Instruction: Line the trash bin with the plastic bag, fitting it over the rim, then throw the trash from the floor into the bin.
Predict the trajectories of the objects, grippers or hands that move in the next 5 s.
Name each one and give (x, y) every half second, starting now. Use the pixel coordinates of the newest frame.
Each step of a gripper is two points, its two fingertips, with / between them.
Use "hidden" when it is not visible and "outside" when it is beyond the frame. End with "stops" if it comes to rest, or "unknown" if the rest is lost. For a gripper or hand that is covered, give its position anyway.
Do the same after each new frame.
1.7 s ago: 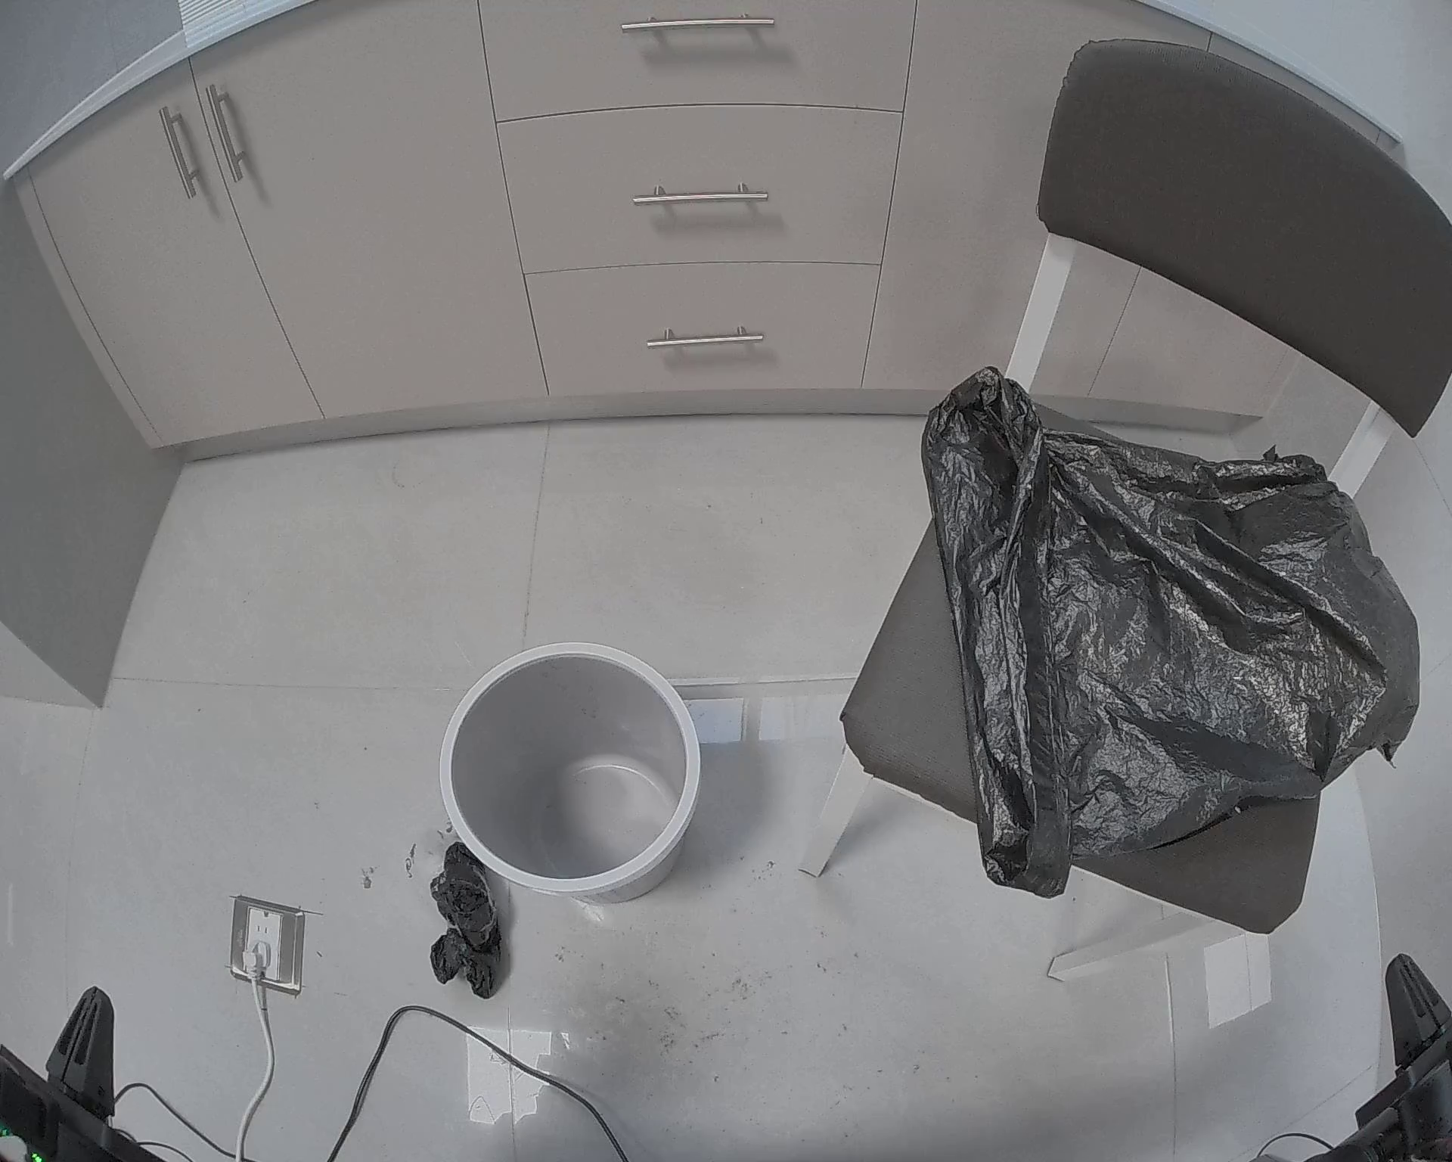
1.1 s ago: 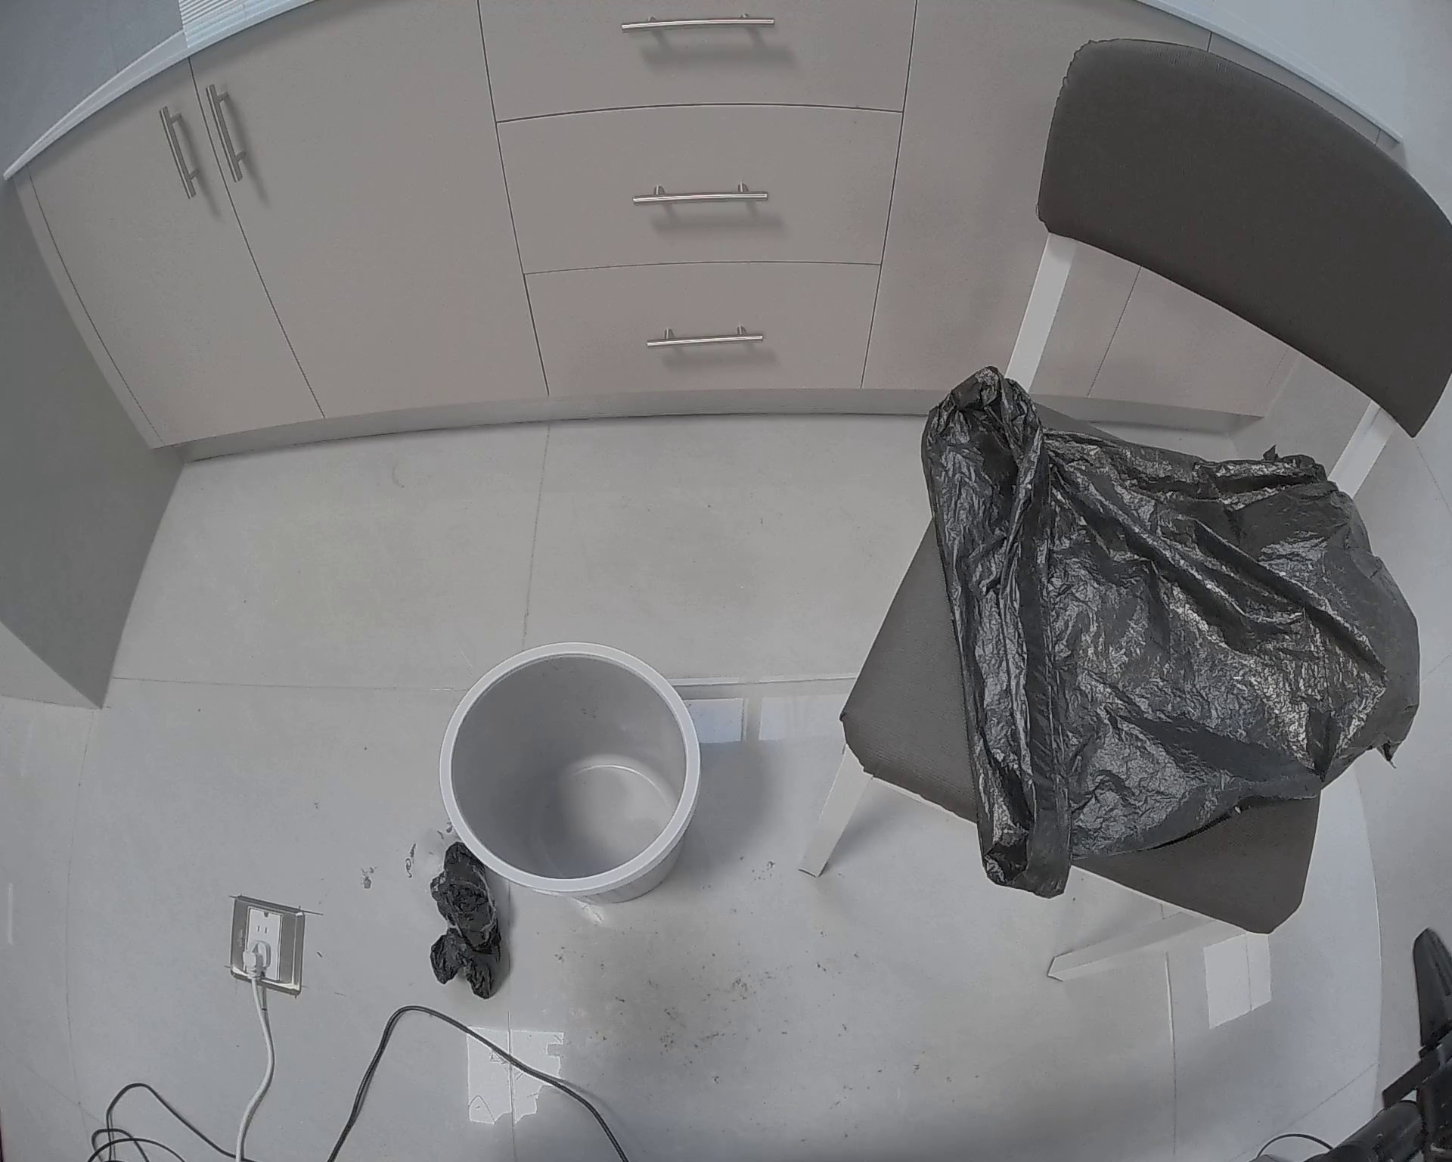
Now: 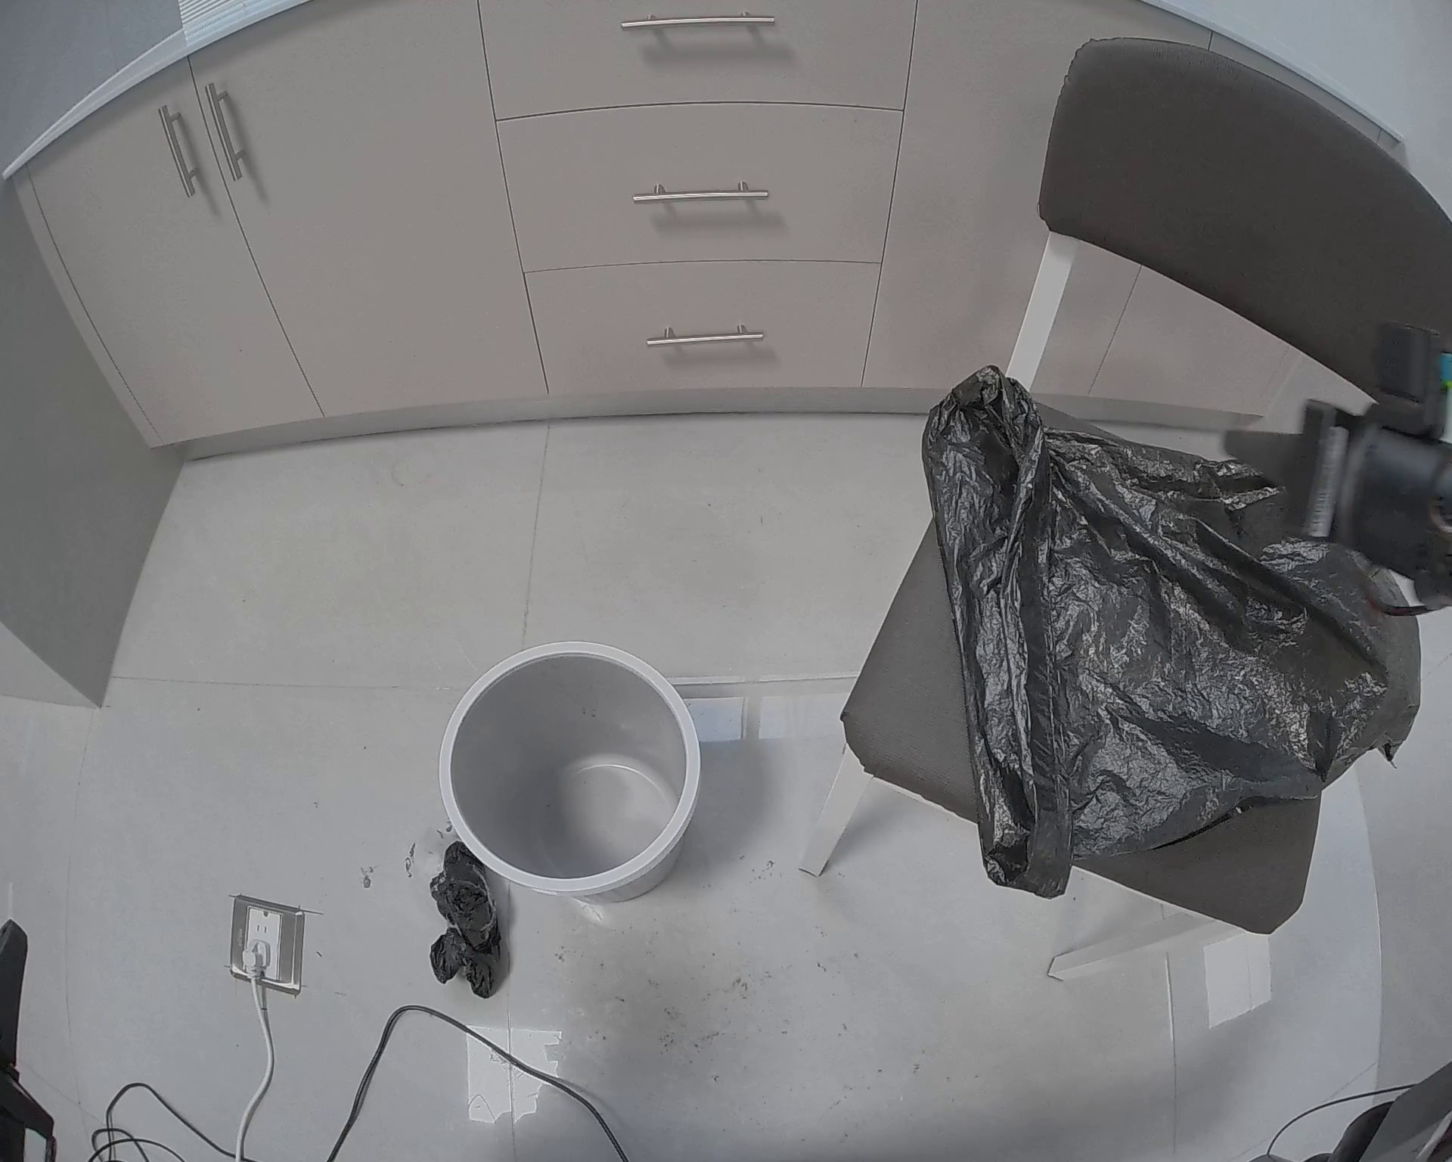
black plastic bag: (1157, 629) (1157, 629) (1157, 629) (1157, 629) (1157, 629) (1157, 629) (1158, 617) (1159, 602) (1153, 591) (1121, 609) (1101, 659)
robot's left gripper: (22, 930)/(24, 930) (22, 950)/(67, 970) (16, 956)/(59, 976) (20, 959)/(65, 978) (23, 960)/(67, 980) (23, 960)/(68, 981) (23, 961)/(68, 982) (25, 962)/(70, 984) (26, 962)/(64, 984) (39, 949)/(48, 975) (146, 875)/(115, 857)
robot's right gripper: (1222, 436)/(1228, 437) (899, 578)/(1018, 564) (987, 654)/(1135, 619) (1038, 730)/(1180, 684) (1021, 789)/(1164, 733) (1013, 818)/(1155, 754) (1032, 800)/(1172, 740) (1113, 758)/(1119, 756) (1115, 711)/(1121, 712) (1087, 714)/(1089, 717) (1191, 719)/(1188, 722)

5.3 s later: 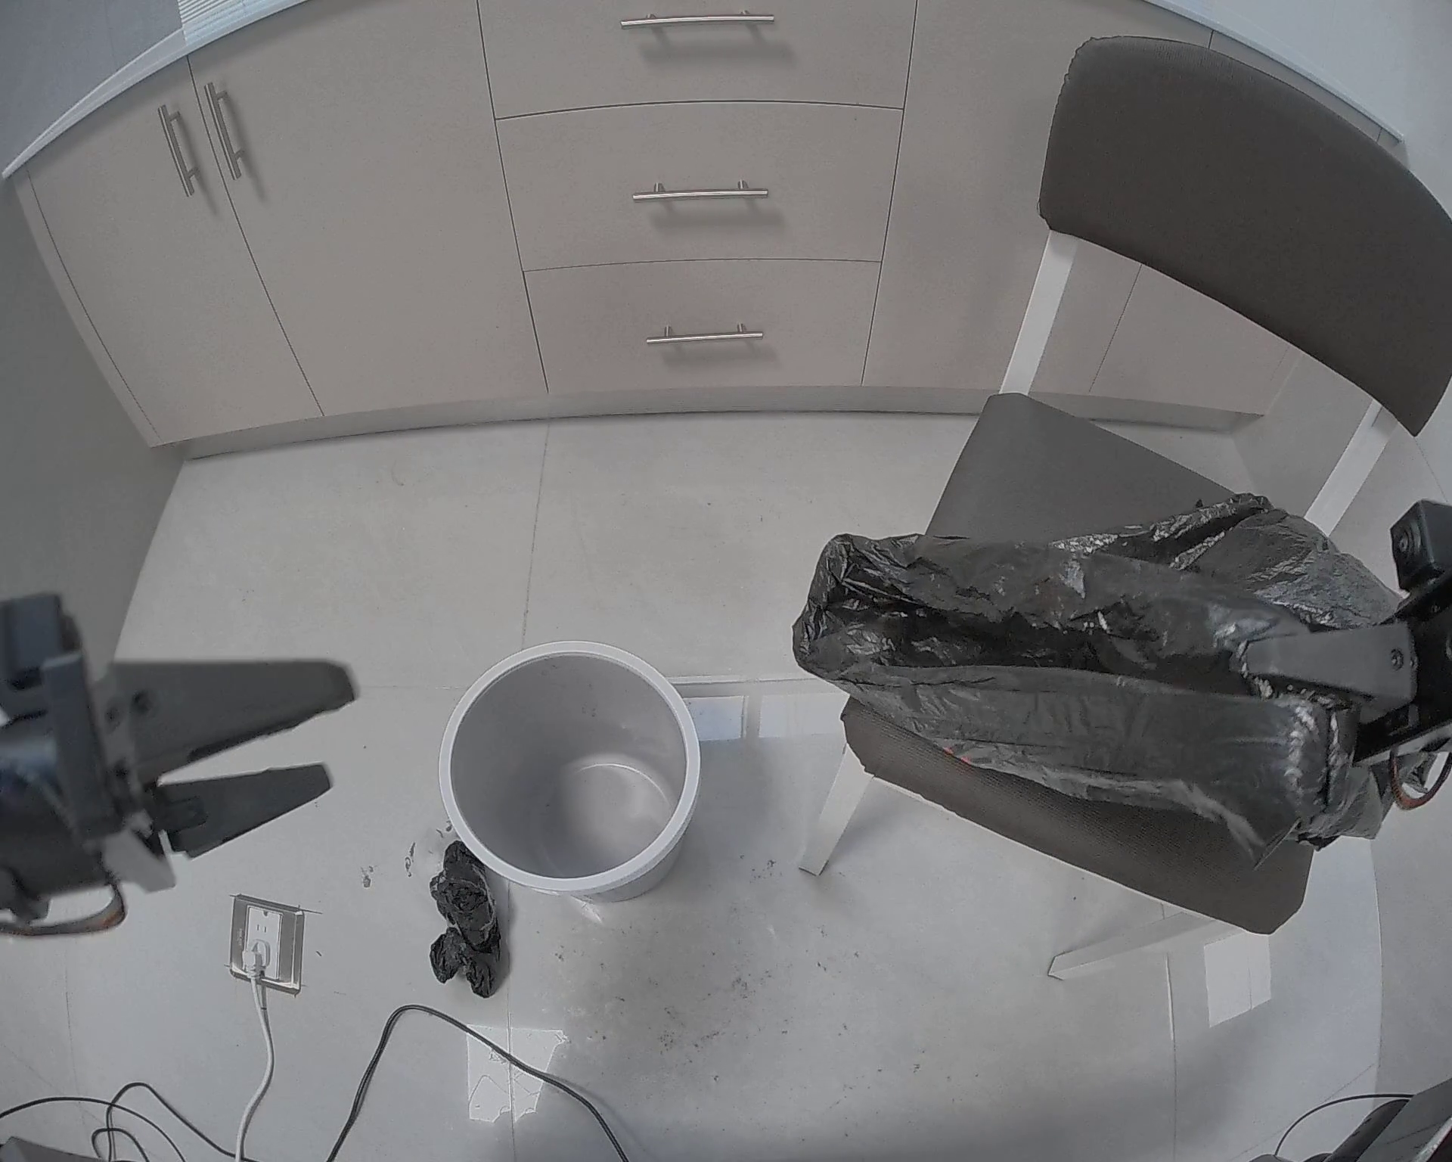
black plastic bag: (1118, 667) (1218, 626) (1225, 660) (1239, 718) (1247, 740) (1244, 743) (1250, 749) (1254, 755) (1260, 764) (1260, 770) (1233, 767)
robot's left gripper: (328, 777)/(350, 683) (587, 705)/(676, 588) (669, 729)/(768, 626) (715, 708)/(813, 591) (765, 685)/(865, 569) (839, 762)/(957, 659) (837, 805)/(958, 710) (853, 832)/(974, 746) (866, 849)/(989, 766) (889, 875)/(1010, 815) (953, 834)/(959, 831)
robot's right gripper: (1256, 653)/(1251, 657) (1386, 457)/(1378, 462) outside outside outside outside outside stops

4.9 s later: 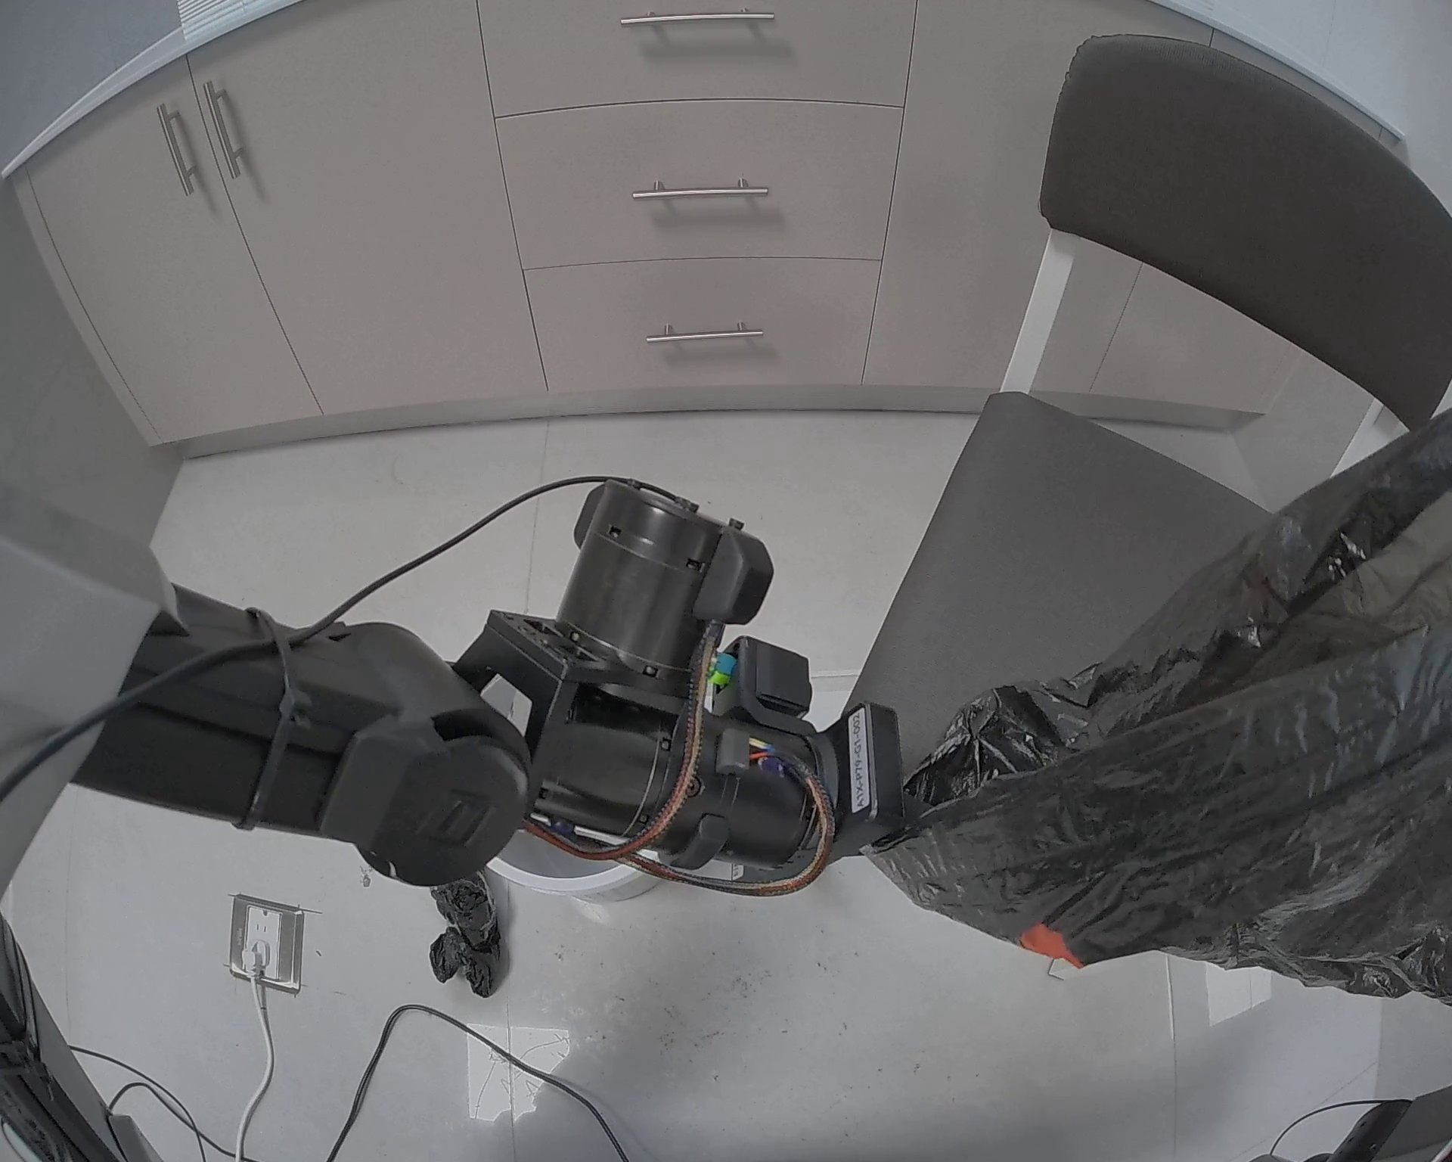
black plastic bag: (1243, 763) (1191, 783) (1040, 694) (836, 652) (640, 622) (530, 586) (484, 578) (486, 603) (475, 599) (437, 610) (466, 663)
robot's left gripper: (952, 842)/(958, 839) (897, 782)/(904, 778) (653, 659)/(657, 654) (468, 518)/(470, 510) (414, 532)/(416, 525) (345, 496)/(346, 489) (334, 506)/(335, 500) (357, 505)/(358, 499) (358, 499)/(359, 494) (341, 483)/(341, 477) (365, 559)/(365, 554)
robot's right gripper: outside outside (1336, 377)/(1328, 384) (1116, 336)/(1114, 342) (849, 493)/(855, 494) (670, 428)/(678, 430) (593, 459)/(600, 460) (546, 449)/(554, 449) (498, 485)/(505, 486) (463, 535)/(471, 535) (501, 626)/(508, 626)

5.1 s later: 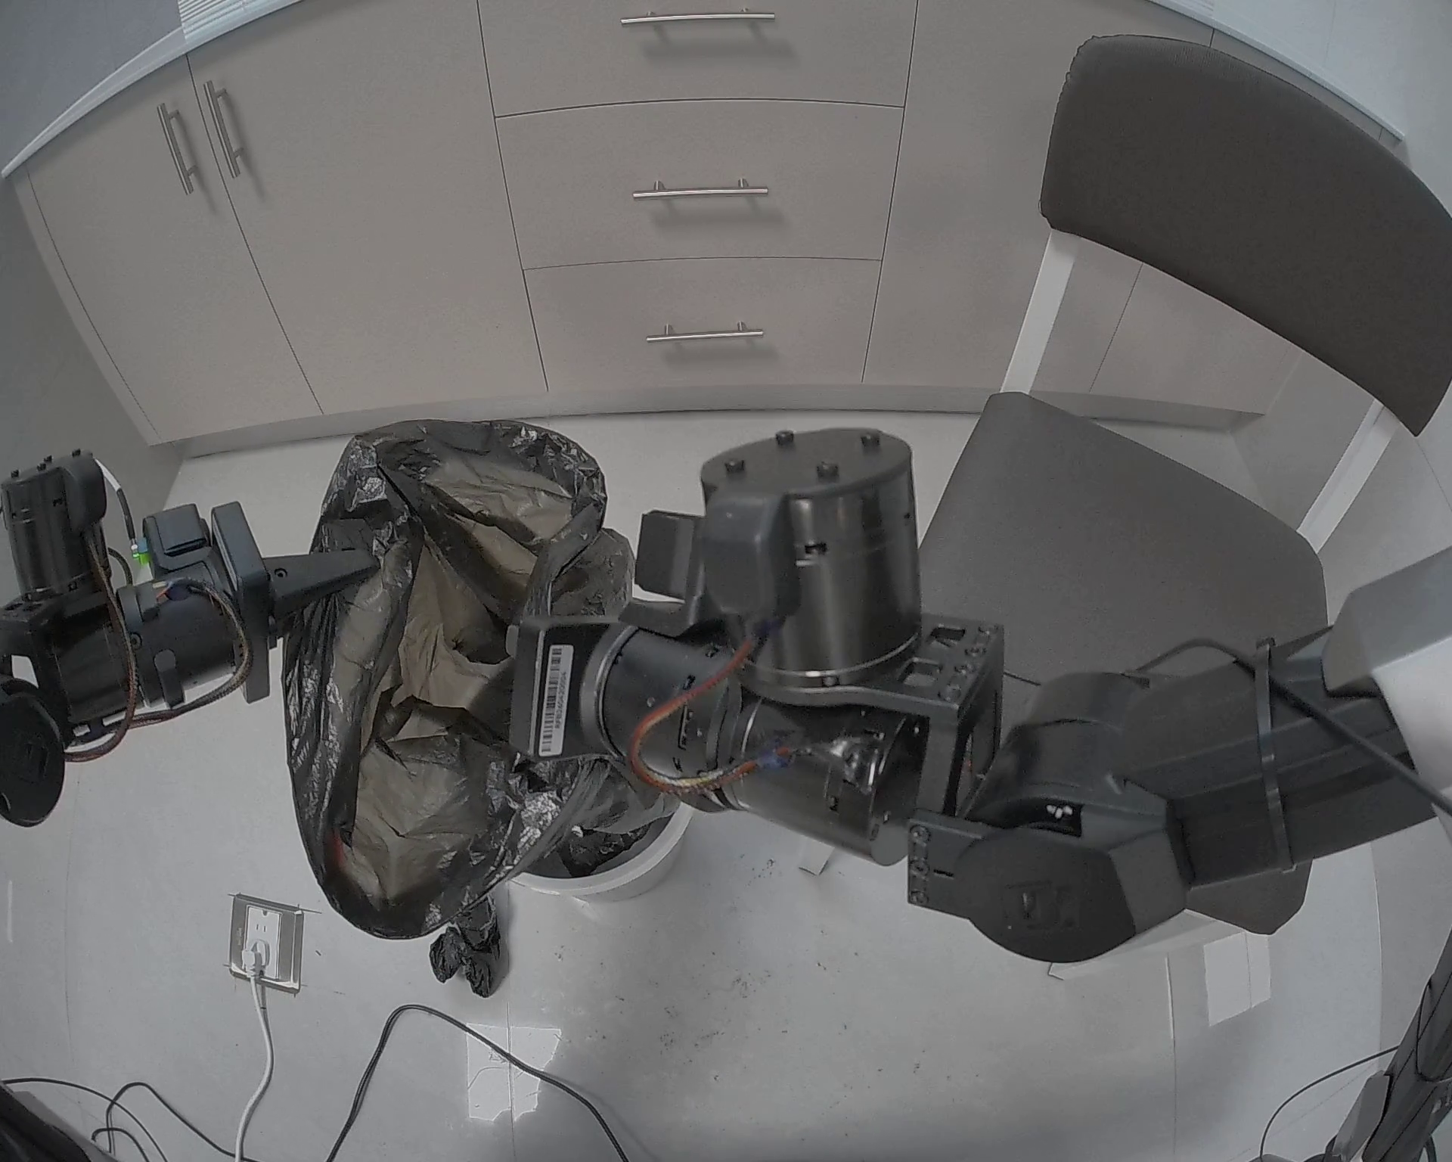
black plastic bag: (472, 674) (508, 713) (515, 719) (508, 724) (522, 732) (537, 739) (549, 749) (559, 765) (559, 777) stops
robot's left gripper: (374, 572)/(375, 567) (426, 640)/(427, 635) (428, 654)/(430, 650) (405, 672)/(407, 669) (411, 687)/(414, 685) (434, 713)/(437, 712) (424, 753)/(427, 751) (436, 760)/(439, 758) (433, 771)/(436, 769) stops
robot's right gripper: (511, 633)/(518, 633) (552, 646)/(559, 646) (540, 650)/(546, 650) (544, 656)/(550, 656) (597, 664)/(602, 664) (636, 690)/(641, 689) (655, 704)/(661, 704) (690, 722)/(695, 722) (682, 750)/(687, 749) (662, 770)/(734, 753) (593, 813)/(709, 783)

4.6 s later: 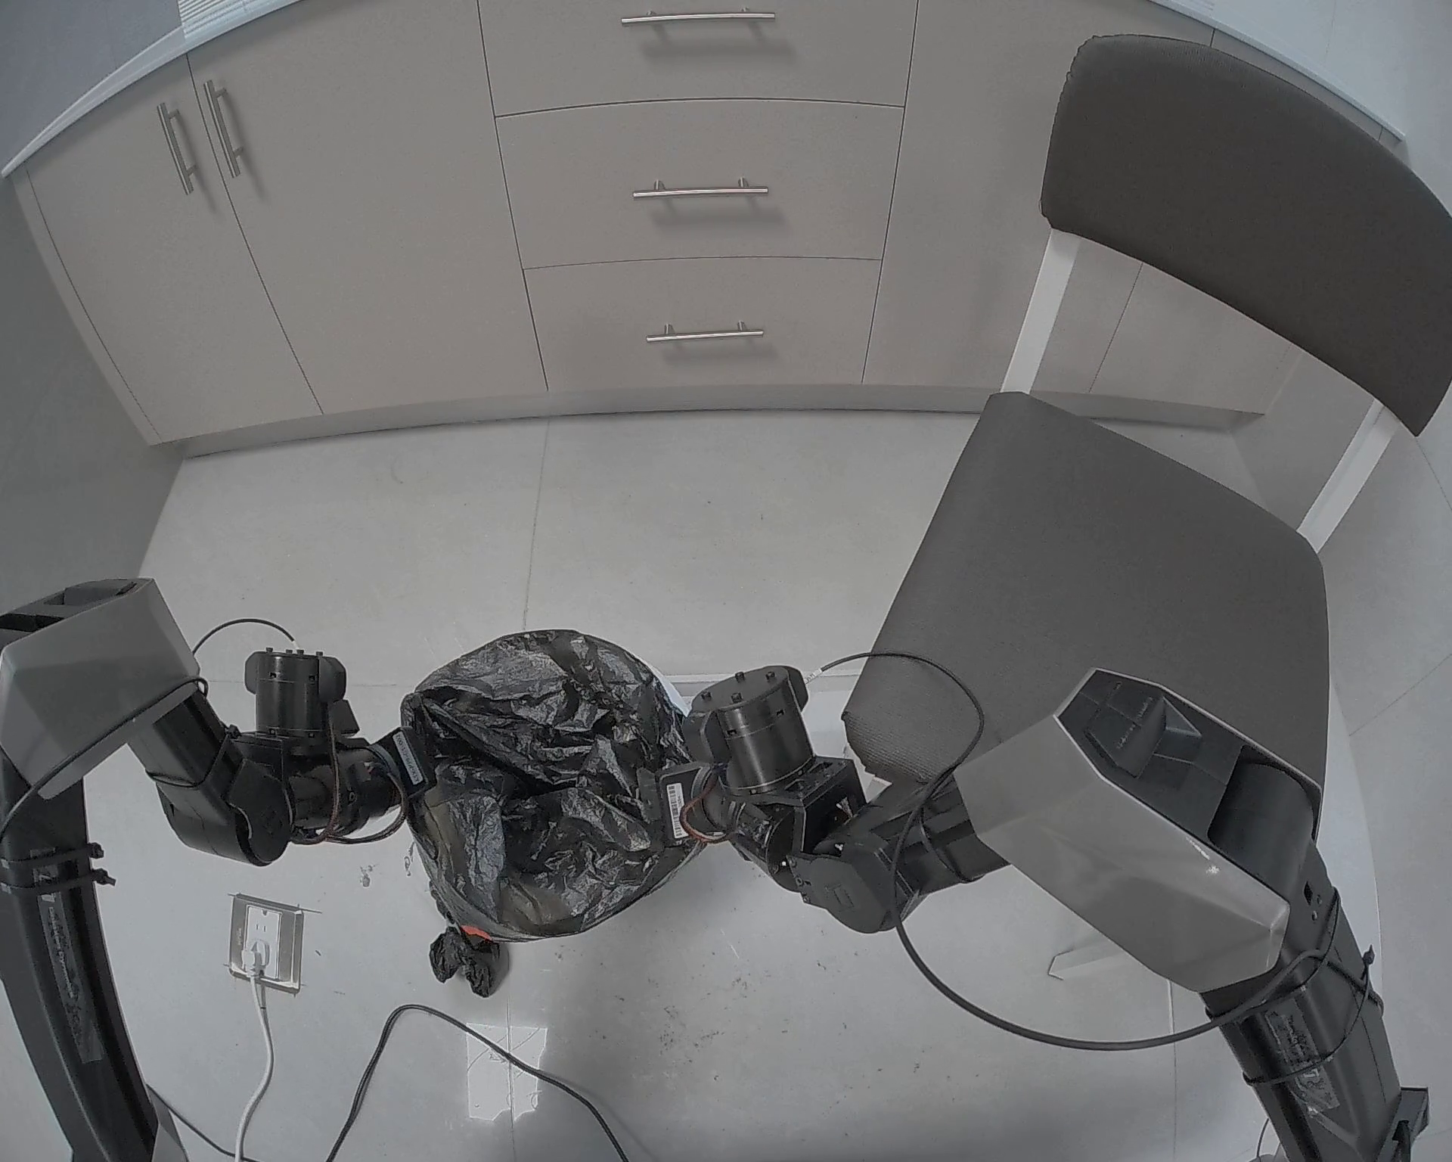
robot's left gripper: (431, 776)/(434, 774) (428, 772)/(432, 770) (427, 763)/(431, 761) (429, 762)/(433, 760) (426, 763)/(430, 761) (428, 758)/(432, 756) (427, 761)/(431, 760) (382, 772)/(457, 735) (359, 761)/(437, 723) (352, 728)/(426, 687) (369, 743)/(444, 703)
robot's right gripper: (646, 770)/(748, 746) (555, 843)/(674, 809) (532, 882)/(647, 847) (554, 916)/(664, 879) (557, 933)/(665, 895) (547, 917)/(662, 879) (552, 917)/(668, 878) (555, 919)/(671, 880) (560, 907)/(677, 870) (565, 805)/(686, 771) (562, 696)/(679, 671)

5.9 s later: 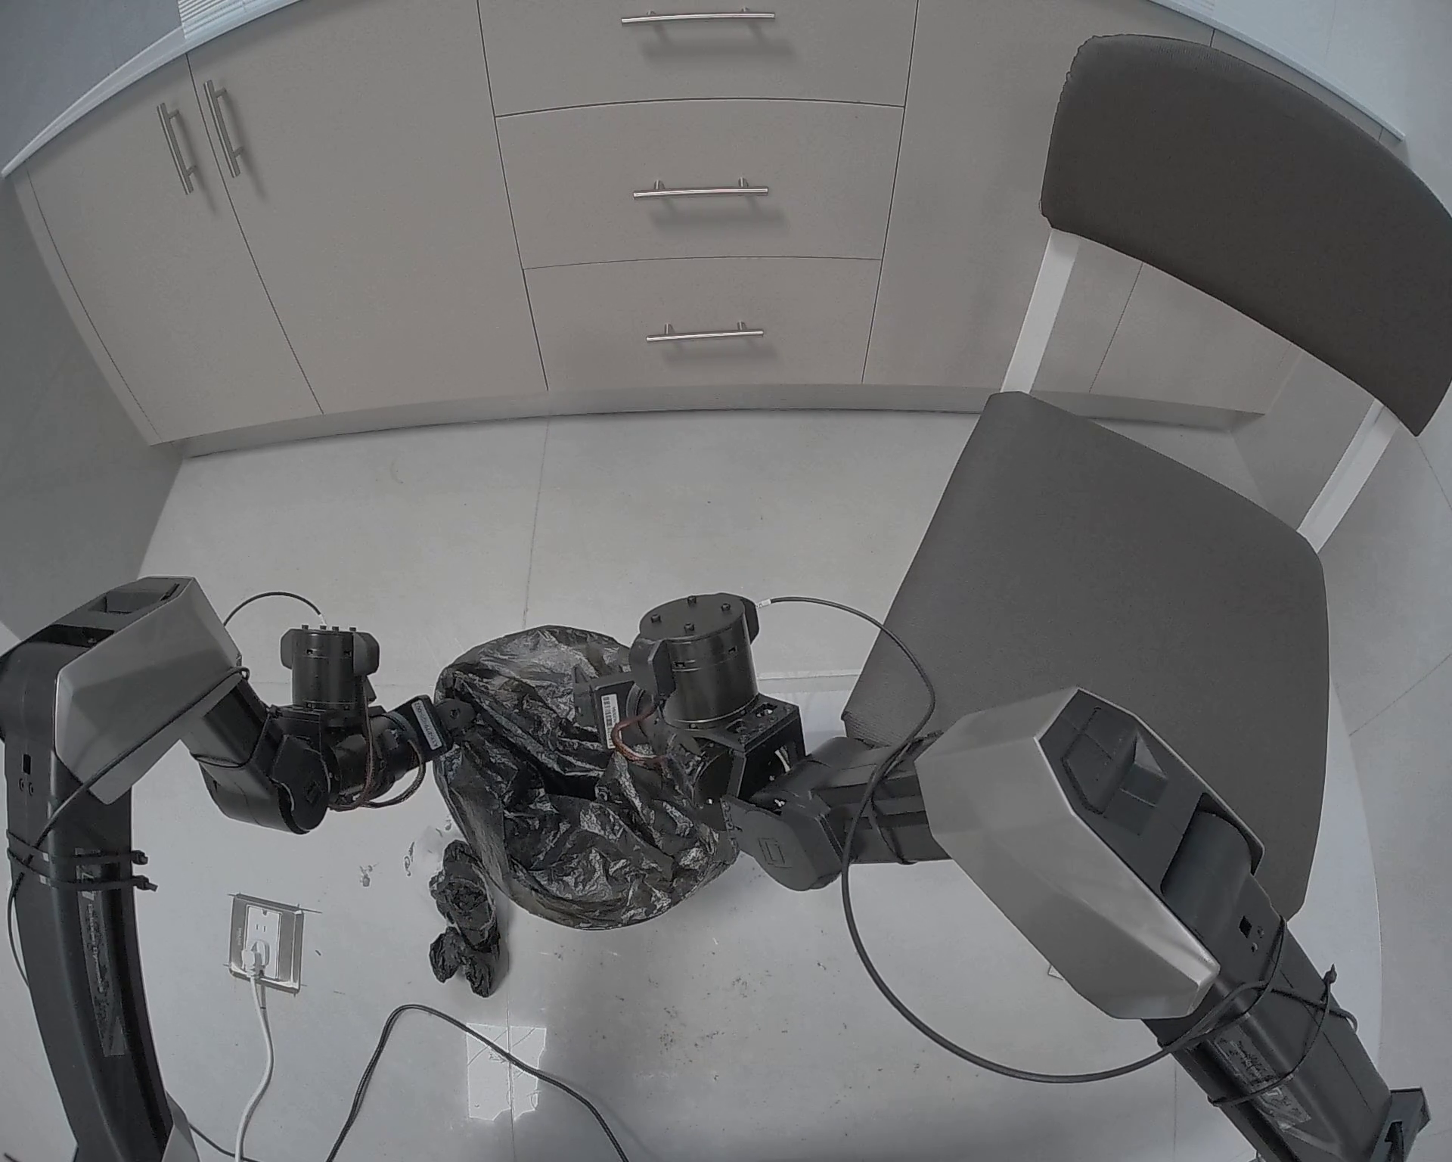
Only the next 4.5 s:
black plastic bag: (585, 776) (578, 776) (576, 776) (576, 776) (576, 776) (576, 778) (576, 778) (576, 781) (581, 787) (606, 806)
white round trash bin: (594, 776) (594, 776) (596, 776) (597, 776) (597, 776) (599, 778) (599, 778) (599, 781) (603, 787) (626, 806)
robot's left gripper: (396, 758)/(471, 718) (386, 782)/(464, 742) (395, 778)/(475, 739) (423, 776)/(508, 744) (459, 795)/(543, 769) (488, 826)/(577, 805) (482, 835)/(575, 834) (480, 841)/(571, 856) (501, 862)/(594, 884) (532, 883)/(624, 909)
robot's right gripper: (581, 667)/(694, 644) (555, 749)/(668, 718) (497, 799)/(614, 760) (559, 787)/(685, 753) (610, 777)/(737, 748) (613, 776)/(741, 749) (609, 769)/(739, 744) (603, 759)/(735, 739) stops

